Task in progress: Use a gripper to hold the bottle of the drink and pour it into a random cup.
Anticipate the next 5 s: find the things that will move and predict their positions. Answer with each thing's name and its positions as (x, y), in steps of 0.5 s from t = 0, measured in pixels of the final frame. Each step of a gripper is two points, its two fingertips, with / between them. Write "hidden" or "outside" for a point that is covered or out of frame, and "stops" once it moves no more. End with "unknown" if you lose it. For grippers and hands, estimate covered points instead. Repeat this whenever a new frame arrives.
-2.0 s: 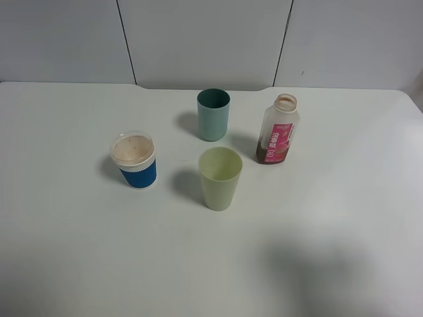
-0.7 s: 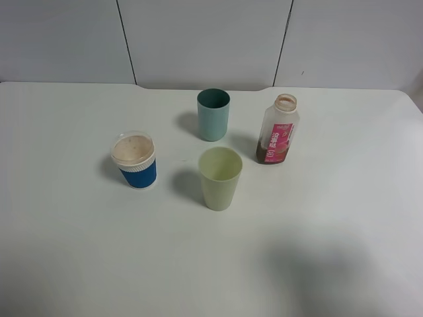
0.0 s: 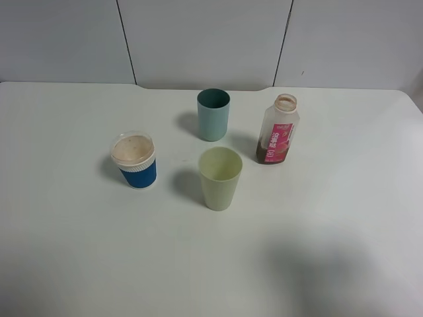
black robot gripper: outside outside outside outside outside outside outside outside (379, 95)/(370, 81) (336, 130)/(333, 113) (307, 143)/(319, 116)

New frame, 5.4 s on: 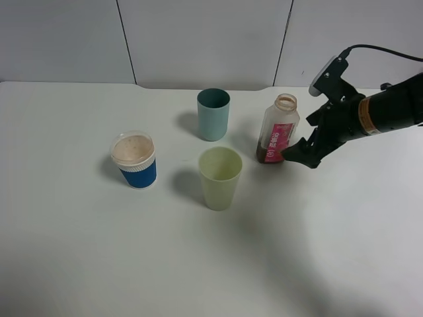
clear drink bottle with pink label: (278, 131) (278, 131) (278, 131) (278, 131) (278, 131) (278, 131) (278, 132) (275, 135) (273, 137) (275, 114) (276, 81)
black robot gripper: (282, 154)/(307, 120) (273, 154)/(294, 120) (267, 156)/(285, 122) (263, 150)/(282, 118) (259, 144)/(278, 114) (259, 148)/(277, 118) (263, 160)/(276, 126) (267, 158)/(275, 133) (267, 156)/(274, 135) (267, 136)/(276, 115) (266, 106)/(277, 85)

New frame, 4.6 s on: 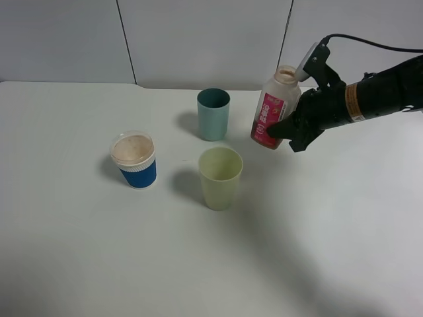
clear drink bottle with pink label: (276, 108) (273, 81) (260, 82) (253, 89) (249, 92) (246, 95) (244, 96) (242, 96) (243, 96) (243, 97) (241, 99)
black robot gripper: (267, 131)/(276, 110) (265, 105)/(276, 85) (258, 105)/(268, 85) (253, 107)/(258, 86) (251, 107)/(252, 84) (251, 107)/(247, 83) (251, 105)/(243, 81) stops

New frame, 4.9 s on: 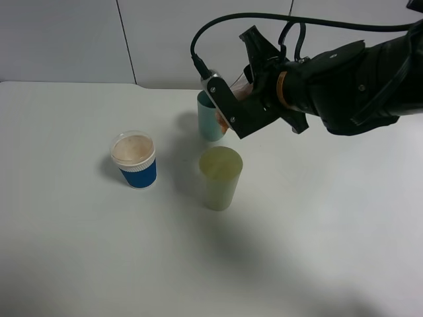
clear drink bottle with pink label: (241, 99) (240, 100) (239, 100) (238, 101) (237, 100) (240, 97) (243, 94) (244, 94) (243, 96) (237, 100) (231, 105)
black robot gripper: (251, 104)/(240, 82) (251, 104)/(238, 83) (251, 104)/(236, 84) (251, 104)/(235, 84) (251, 102)/(234, 84) (253, 99)/(237, 80) (255, 97)/(240, 77) (256, 97)/(240, 78) (256, 98)/(237, 81) (251, 100)/(230, 85) (248, 103)/(222, 93)

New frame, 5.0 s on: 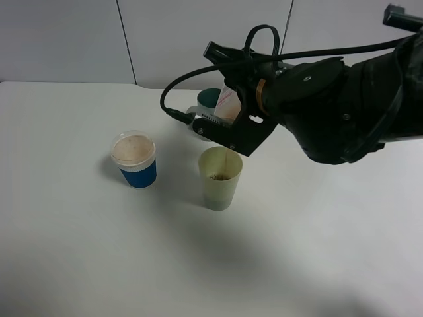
clear drink bottle with pink label: (231, 106) (231, 110) (227, 99) (231, 87) (252, 76) (273, 65) (291, 57) (296, 80) (288, 103) (288, 116) (289, 123)
black robot gripper: (247, 104)/(221, 93) (248, 105)/(219, 101) (241, 103)/(221, 89) (238, 102)/(228, 81) (244, 104)/(247, 81) (250, 106)/(267, 81) (269, 92)/(283, 71) (274, 118)/(280, 98) (264, 132)/(273, 115) (263, 139)/(274, 124) (265, 144)/(276, 129)

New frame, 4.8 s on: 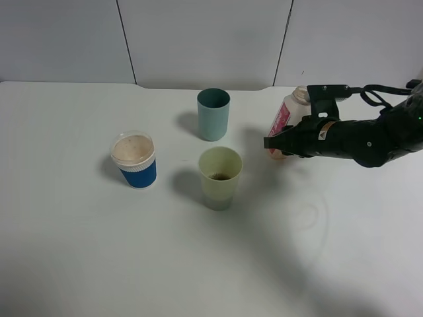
black robot gripper: (265, 143)/(276, 128) (265, 147)/(276, 131) (266, 150)/(276, 133) (268, 157)/(267, 141) (275, 149)/(264, 134) (281, 137)/(268, 122) outside outside outside outside outside

